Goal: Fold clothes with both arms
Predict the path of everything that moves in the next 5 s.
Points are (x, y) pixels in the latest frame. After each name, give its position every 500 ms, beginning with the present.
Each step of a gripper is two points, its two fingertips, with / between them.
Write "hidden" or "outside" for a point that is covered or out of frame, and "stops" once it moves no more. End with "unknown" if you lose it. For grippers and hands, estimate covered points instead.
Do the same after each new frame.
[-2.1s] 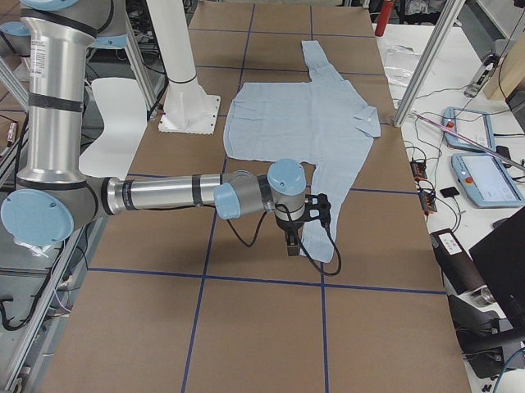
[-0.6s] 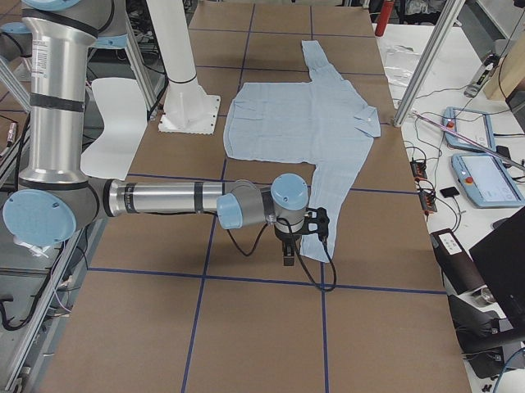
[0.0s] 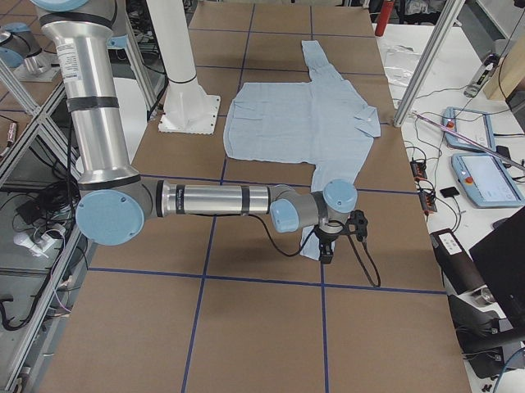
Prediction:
robot's right gripper: (319, 233)/(321, 258) (329, 234)/(333, 255) (329, 244)/(333, 263) (325, 248)/(329, 265) (324, 248)/(328, 263) (324, 250)/(327, 264) (326, 254)/(328, 263) (331, 255)/(331, 255) (334, 210)/(334, 210) (329, 148)/(329, 148) (335, 111)/(335, 111)

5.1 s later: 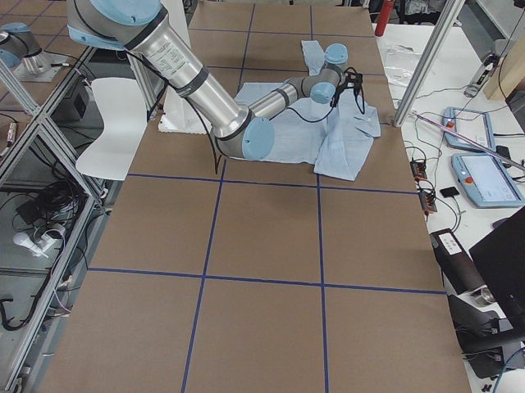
robot's left gripper: outside/(292, 5) (295, 0)/(291, 5) (295, 0)/(291, 6) (294, 0)/(291, 6) (294, 1)/(291, 6) (294, 1)/(291, 6) (303, 8)/(302, 13) (312, 24)/(311, 29) (314, 34)/(313, 39) (315, 37)/(315, 42) (315, 38)/(315, 43)
robot's right gripper: (335, 105)/(335, 105) (328, 90)/(328, 90) (328, 86)/(328, 86) (328, 82)/(328, 82) (331, 78)/(331, 78) (337, 73)/(335, 78) (336, 67)/(329, 83) (331, 96)/(323, 111) (329, 121)/(322, 138) (327, 130)/(320, 147) (327, 130)/(320, 147)

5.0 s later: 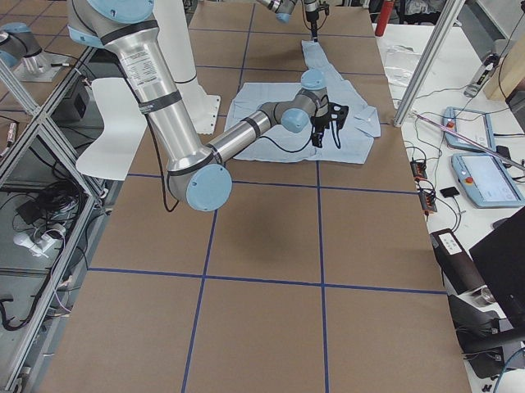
robot's left gripper: (315, 38)/(315, 42) (314, 41)/(314, 45) (314, 42)/(314, 45) (317, 43)/(317, 44) (319, 52)/(319, 52) (316, 80)/(316, 80) (322, 98)/(322, 98) (327, 106)/(327, 106) (324, 109)/(329, 110) (318, 103)/(329, 105) (301, 83)/(309, 84)
robot's right gripper: (327, 130)/(320, 147) (325, 131)/(318, 148) (325, 131)/(318, 148) (325, 130)/(318, 148) (321, 143)/(315, 161) (318, 174)/(315, 194) (314, 189)/(313, 210) (313, 191)/(312, 211) (312, 193)/(311, 213) (306, 182)/(302, 202) (282, 162)/(275, 181)

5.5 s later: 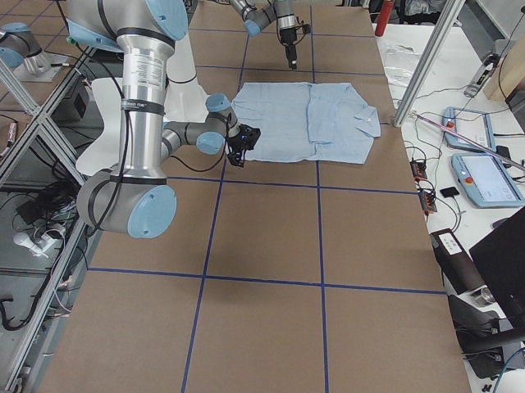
robot's left gripper: (292, 69)/(294, 71) (290, 68)/(293, 70) (289, 68)/(292, 70) (290, 68)/(292, 70) (290, 68)/(292, 70) (290, 68)/(292, 70) (290, 68)/(293, 70) (276, 74)/(280, 78) (250, 78)/(253, 84) (242, 80)/(245, 87) (242, 81)/(245, 88)
robot's right gripper: (251, 150)/(242, 166) (230, 147)/(219, 161) (228, 150)/(218, 163) (231, 152)/(221, 163) (235, 152)/(225, 163) (237, 151)/(228, 161) (234, 157)/(234, 157) stops

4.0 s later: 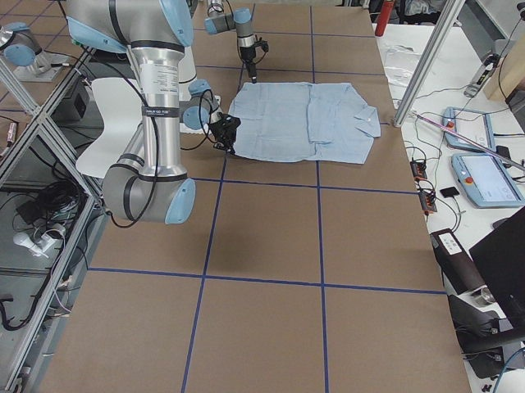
light blue shirt: (301, 123) (301, 123) (301, 123) (301, 123) (301, 123) (300, 121) (297, 119) (298, 118) (307, 118) (317, 118) (320, 119)
robot's left gripper: (250, 78)/(253, 84) (242, 80)/(245, 87) (242, 81)/(245, 88) (243, 83)/(246, 88) (246, 84)/(246, 84) (246, 80)/(246, 80) (241, 73)/(241, 73) (237, 62)/(237, 62) (260, 51)/(260, 51) (292, 48)/(292, 48) (314, 52)/(314, 52)
robot's right gripper: (233, 154)/(233, 154) (233, 153)/(233, 154) (233, 153)/(233, 153) (233, 153)/(233, 153) (233, 154)/(233, 154) (233, 154)/(233, 154) (232, 149)/(232, 150) (228, 137)/(228, 137) (252, 119)/(252, 120) (281, 114)/(281, 114) (303, 122)/(303, 122)

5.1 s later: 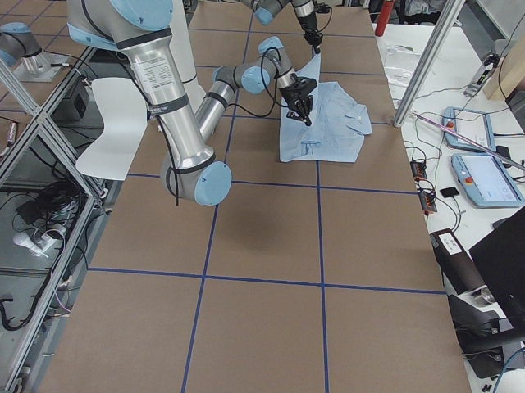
light blue shirt: (321, 120) (324, 120) (327, 121) (327, 122) (327, 122) (327, 122) (327, 122) (327, 122) (321, 123) (303, 127) (281, 134)
robot's left gripper: (318, 54)/(318, 54) (333, 68)/(333, 68) (342, 75)/(342, 75) (343, 75)/(346, 76) (340, 70)/(345, 71) (336, 65)/(342, 67) (335, 64)/(340, 65) (334, 63)/(340, 65) (335, 63)/(340, 64) (330, 64)/(334, 64) (302, 72)/(307, 72)
robot's right gripper: (309, 126)/(309, 126) (330, 143)/(330, 143) (342, 153)/(342, 153) (352, 154)/(349, 158) (354, 137)/(343, 151) (317, 147)/(304, 161) (304, 152)/(290, 164) (299, 154)/(292, 160) (286, 149)/(286, 149) (227, 145)/(227, 145) (191, 142)/(188, 144)

